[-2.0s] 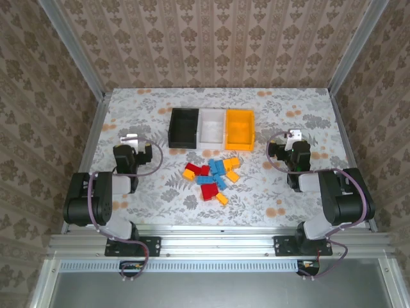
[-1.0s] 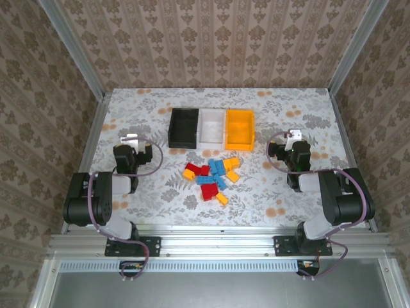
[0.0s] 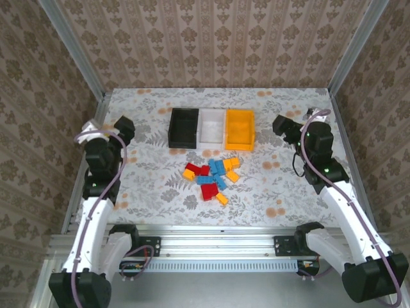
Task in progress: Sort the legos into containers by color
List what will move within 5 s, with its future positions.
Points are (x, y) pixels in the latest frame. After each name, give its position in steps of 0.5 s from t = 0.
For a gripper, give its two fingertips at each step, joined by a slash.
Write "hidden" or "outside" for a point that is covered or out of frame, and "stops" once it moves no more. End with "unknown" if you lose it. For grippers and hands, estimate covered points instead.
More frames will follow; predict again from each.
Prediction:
yellow lego brick: (222, 199) (222, 199) (222, 199) hidden hidden hidden hidden (240, 132) (240, 132) (240, 132) hidden
robot's left gripper: (108, 133)/(123, 118) (146, 133)/(158, 121) (172, 169)/(184, 160) (162, 166)/(175, 158) (163, 168)/(177, 159) (165, 163)/(179, 153) (166, 164)/(180, 154) (167, 164)/(181, 154) (168, 164)/(181, 153) (174, 167)/(186, 156) (174, 167)/(186, 156)
robot's right gripper: (280, 118)/(299, 125) (233, 180)/(246, 176) (224, 207)/(232, 201) (218, 198)/(221, 195) (222, 188)/(226, 185) (233, 121)/(237, 120) (237, 125)/(241, 124) (235, 127)/(242, 125) (223, 154)/(236, 148) (229, 180)/(241, 173) (233, 179)/(238, 176)

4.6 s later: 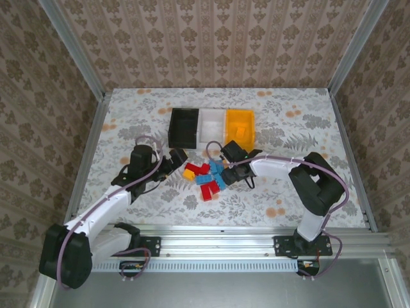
robot's right gripper: (228, 178)/(239, 172) (234, 179)/(239, 176) (235, 141)/(242, 138) (235, 125)/(242, 123) (234, 128)/(243, 125) (230, 158)/(240, 155) (232, 160)/(244, 158) (230, 158)/(241, 157) (233, 156)/(242, 155) (240, 163)/(251, 162) (239, 160)/(247, 158)

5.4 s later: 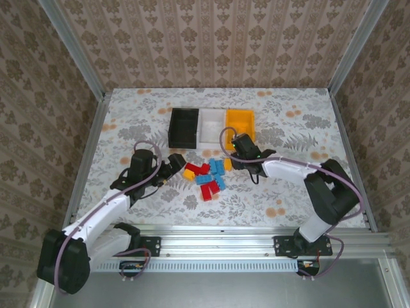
yellow lego brick: (228, 164) (228, 164) hidden hidden (228, 164) hidden hidden hidden hidden hidden (244, 141)
robot's left gripper: (170, 174)/(184, 162) (172, 174)/(185, 162) (170, 172)/(184, 161) (171, 171)/(184, 160) (174, 173)/(187, 162) (171, 172)/(184, 161) (171, 174)/(184, 163) (183, 172)/(193, 160) (176, 173)/(187, 160) (169, 173)/(181, 160) (171, 178)/(186, 166)
robot's right gripper: (236, 159)/(243, 157) (238, 124)/(246, 123) (236, 129)/(247, 128) (224, 156)/(239, 152) (223, 161)/(236, 160) (226, 162)/(236, 161) (229, 164)/(236, 163) (232, 145)/(239, 144) (234, 130)/(243, 129) (230, 132)/(241, 130) (219, 177)/(227, 173)

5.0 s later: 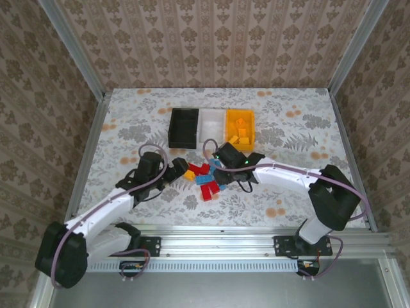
blue lego brick: (220, 182) hidden hidden hidden hidden (209, 133) stops
robot's left gripper: (171, 178)/(186, 166) (175, 178)/(192, 168) (175, 176)/(191, 166) (173, 174)/(189, 164) (164, 173)/(179, 162) (161, 177)/(176, 166) (161, 178)/(176, 166) (166, 180)/(180, 168) stops
robot's right gripper: (219, 176)/(227, 172) (219, 183)/(225, 180) (222, 180)/(226, 178) (224, 174)/(228, 172) (211, 129)/(216, 128) (207, 128)/(214, 126) (211, 138)/(219, 135) (217, 159)/(226, 156) (208, 166)/(215, 163) (208, 168)/(216, 164) (210, 167)/(219, 162)

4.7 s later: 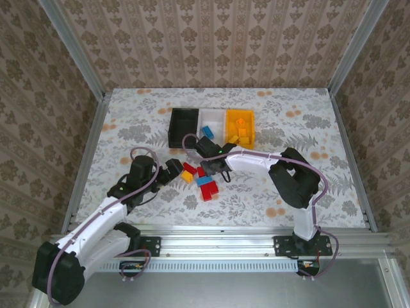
robot's right gripper: (209, 168)/(218, 164) (209, 166)/(219, 160) (208, 166)/(218, 161) (209, 176)/(218, 170) (207, 174)/(216, 169) (208, 156)/(214, 153) (209, 127)/(216, 124) (209, 130)/(218, 126) (217, 159)/(231, 151) (218, 169)/(227, 162) (219, 166)/(222, 164)

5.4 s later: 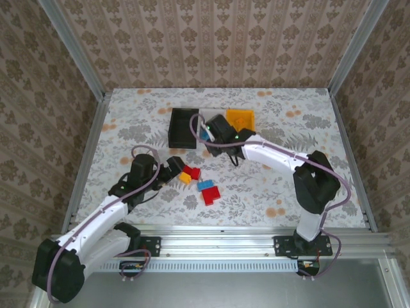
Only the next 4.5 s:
blue lego brick: (205, 185) (205, 185) (205, 185) (205, 185) hidden hidden hidden hidden hidden (212, 124)
robot's left gripper: (168, 176)/(182, 164) (163, 177)/(177, 165) (163, 178)/(177, 166) (159, 177)/(172, 164) (155, 176)/(168, 163) (154, 176)/(167, 163) (156, 177)/(169, 163) stops
robot's right gripper: (211, 145)/(215, 143) (209, 131)/(215, 128) (201, 151)/(215, 141) (201, 185)/(217, 175) (196, 192)/(212, 184) (198, 191)/(211, 183) (202, 178)/(215, 171) (203, 129)/(216, 124) (204, 126)/(218, 119) (206, 130)/(220, 123)

